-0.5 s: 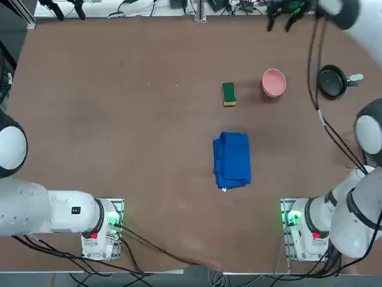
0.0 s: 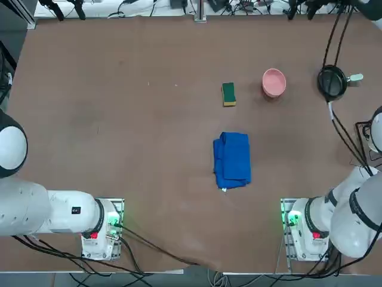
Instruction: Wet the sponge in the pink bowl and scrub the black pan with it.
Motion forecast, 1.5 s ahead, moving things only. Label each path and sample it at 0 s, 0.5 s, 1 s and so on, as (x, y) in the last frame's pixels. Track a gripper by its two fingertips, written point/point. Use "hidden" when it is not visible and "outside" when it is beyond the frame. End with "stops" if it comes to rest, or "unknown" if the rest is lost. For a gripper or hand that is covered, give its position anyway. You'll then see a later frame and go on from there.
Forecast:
right gripper: (290, 19)/(309, 19) (300, 15)/(321, 15) (310, 14)/(333, 15) (321, 22)/(343, 22)

